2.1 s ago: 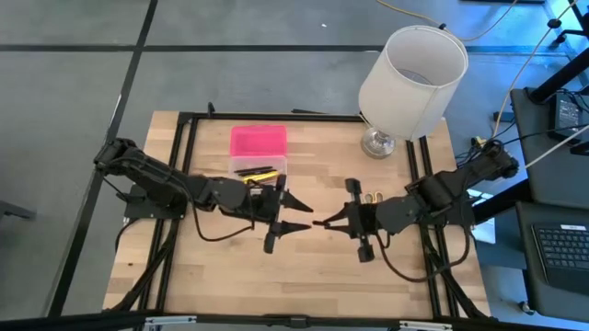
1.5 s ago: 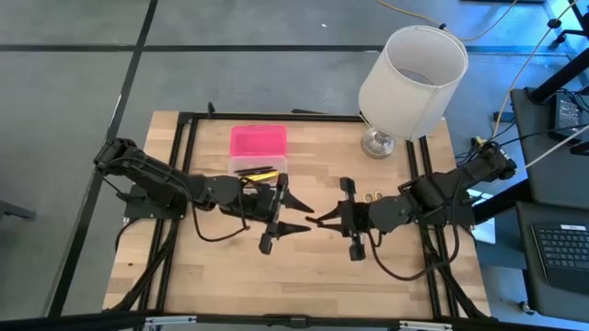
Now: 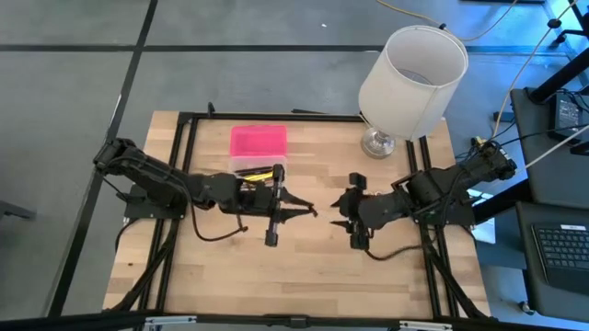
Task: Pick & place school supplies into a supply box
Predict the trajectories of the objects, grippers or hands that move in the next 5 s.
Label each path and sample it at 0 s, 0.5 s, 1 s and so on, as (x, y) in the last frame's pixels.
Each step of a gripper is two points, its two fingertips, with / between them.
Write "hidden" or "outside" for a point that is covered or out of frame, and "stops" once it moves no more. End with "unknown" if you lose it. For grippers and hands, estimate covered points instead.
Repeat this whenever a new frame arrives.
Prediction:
brown pencil: (311, 211) (269, 186) (257, 181) (257, 181) (258, 181) (260, 182) (260, 182) (260, 182) (260, 182) hidden hidden
robot's left gripper: (314, 207)/(313, 209) (281, 176)/(281, 177) (276, 174)/(276, 175) (269, 172)/(269, 173) (267, 177)/(268, 178) (267, 176)/(267, 178) (272, 171)/(273, 174) (289, 172)/(290, 175) (292, 180)/(293, 183) (292, 188)/(293, 191) (292, 188)/(293, 191)
robot's right gripper: (331, 223)/(331, 208) (341, 218)/(343, 202) (338, 217)/(341, 202) (337, 215)/(341, 200) (337, 215)/(341, 200) (337, 215)/(341, 200) (349, 222)/(353, 207) (378, 208)/(390, 201) (375, 204)/(388, 200) (370, 202)/(382, 200) (367, 202)/(379, 201)

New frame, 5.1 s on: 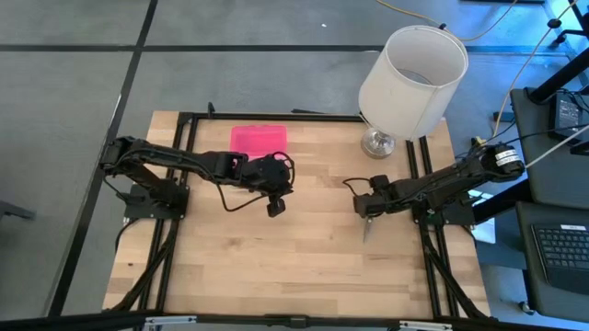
yellow-handled scissors: (371, 214) (373, 218) (373, 217) (370, 216) (356, 203) (346, 197) (342, 219) (338, 242) (323, 243) (312, 241) (312, 243)
robot's left gripper: (292, 188)/(293, 191) (292, 188)/(293, 191) (293, 188)/(294, 190) (293, 197)/(294, 199) (300, 209)/(300, 212) (301, 217)/(301, 221) (325, 230)/(320, 243) (329, 231)/(321, 244) (323, 243)/(312, 255) (318, 249)/(306, 261) (314, 252)/(310, 256)
robot's right gripper: (365, 202)/(377, 201) (367, 201)/(375, 200) (369, 204)/(375, 202) (366, 204)/(370, 202) (341, 196)/(344, 192) (333, 176)/(334, 170) (349, 219)/(345, 211) (340, 245)/(333, 238) (322, 243)/(316, 236) (313, 241)/(307, 234) (314, 242)/(308, 235)

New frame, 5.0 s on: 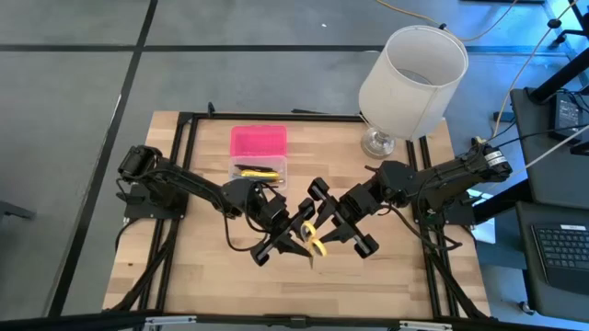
yellow-handled scissors: (312, 243) (310, 242) (309, 234) (313, 202) (289, 190) (265, 177) (260, 174) stops
robot's left gripper: (314, 252)/(310, 256) (313, 252)/(312, 253) (309, 249)/(307, 251) (305, 200)/(305, 201) (262, 166)/(262, 167) (258, 166)/(259, 167) (258, 168)/(259, 171) (258, 160)/(260, 164) (242, 137)/(245, 139) (236, 124)/(241, 127) (239, 127)/(249, 131)
robot's right gripper: (314, 242)/(308, 235) (318, 248)/(306, 234) (342, 246)/(322, 222) (341, 223)/(334, 203) (336, 214)/(335, 195) (336, 214)/(335, 194) (336, 213)/(335, 194) (335, 214)/(334, 194) (304, 186)/(310, 169) (303, 163)/(312, 149) (308, 161)/(316, 147)

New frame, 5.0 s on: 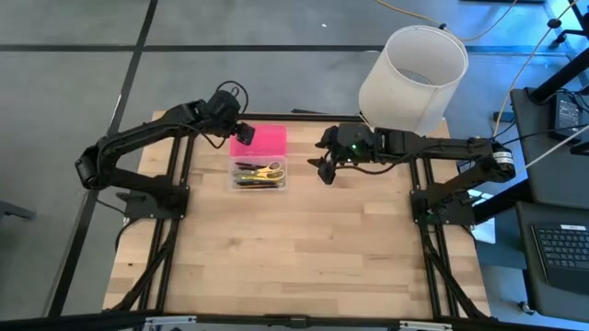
brown pencil: (260, 182) (260, 182) (260, 182) (260, 182) (260, 182) (260, 184) (260, 191) (259, 198) (262, 217) (276, 236) (290, 253)
yellow-handled scissors: (262, 173) (262, 173) (262, 173) (262, 173) (262, 173) (263, 174) (264, 179) (264, 186) (267, 207) (281, 226) (295, 243)
clear supply box with pink lid: (258, 158) (258, 158) (258, 158) (258, 158) (258, 158) (259, 159) (261, 162) (262, 166) (267, 185) (280, 203) (291, 218)
robot's left gripper: (239, 127)/(249, 131) (231, 128)/(241, 128) (227, 133)/(236, 133) (231, 135)/(237, 135) (233, 132)/(235, 132) (234, 132)/(234, 132) (237, 128)/(237, 128) (239, 130)/(239, 130) (245, 147)/(245, 147) (255, 167)/(255, 167) (261, 180)/(261, 180)
robot's right gripper: (308, 161)/(316, 147) (310, 163)/(318, 148) (311, 163)/(319, 149) (312, 164)/(320, 150) (314, 165)/(322, 151) (315, 166)/(322, 151) (315, 166)/(323, 151) (315, 166)/(322, 151) (319, 172)/(326, 157) (314, 189)/(323, 175) (329, 202)/(337, 187)

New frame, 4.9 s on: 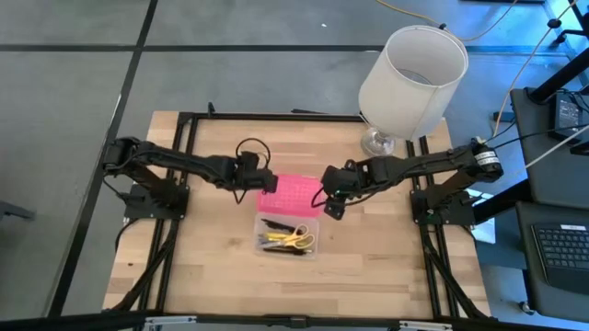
brown pencil: (287, 250) (296, 258) (297, 263) (297, 264) (293, 261) (290, 260) (289, 260) (286, 257) (283, 252) (268, 260) (263, 264)
yellow-handled scissors: (292, 240) (300, 247) (301, 251) (302, 253) (298, 251) (295, 251) (294, 251) (293, 248) (292, 243) (280, 251) (275, 255)
clear supply box with pink lid: (289, 216) (295, 223) (301, 228) (302, 229) (301, 229) (300, 229) (299, 229) (298, 228) (298, 225) (291, 234) (287, 238)
robot's left gripper: (260, 177)/(260, 177) (264, 188)/(264, 188) (274, 188)/(274, 188) (277, 188)/(277, 188) (283, 184)/(283, 184) (283, 184)/(283, 184) (283, 184)/(283, 184) (284, 184)/(284, 184) (283, 181)/(288, 185) (295, 180)/(300, 184) (302, 185)/(306, 190)
robot's right gripper: (325, 200)/(333, 185) (338, 202)/(343, 191) (337, 194)/(339, 191) (339, 186)/(339, 186) (326, 199)/(326, 198) (323, 200)/(323, 200) (322, 200)/(322, 200) (322, 200)/(322, 200) (321, 203)/(322, 203) (314, 210)/(314, 210) (318, 211)/(318, 211)

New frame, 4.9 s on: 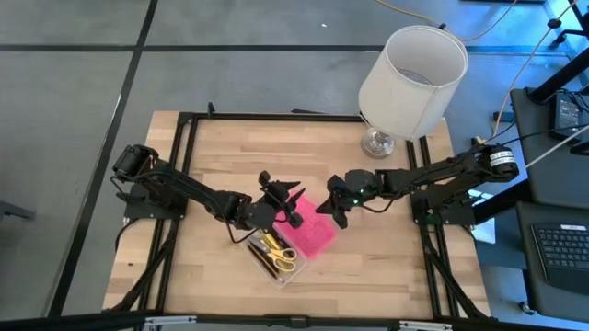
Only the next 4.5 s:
brown pencil: (263, 264) (263, 264) (276, 267) (289, 271) (299, 273) stops
yellow-handled scissors: (275, 255) (275, 255) (285, 256) (294, 257) (302, 257) stops
robot's left gripper: (300, 182)/(305, 187) (273, 186)/(277, 192) (243, 216)/(248, 220) (248, 230)/(253, 235) (261, 247)/(265, 251) (251, 232)/(257, 235) (246, 217)/(252, 219) (258, 204)/(264, 206) (259, 201)/(265, 202) (261, 199)/(263, 199)
robot's right gripper: (316, 211)/(316, 211) (330, 235)/(330, 234) (337, 245)/(337, 245) (331, 240)/(331, 240) (328, 228)/(328, 228) (332, 214)/(332, 213) (332, 199)/(332, 199) stops

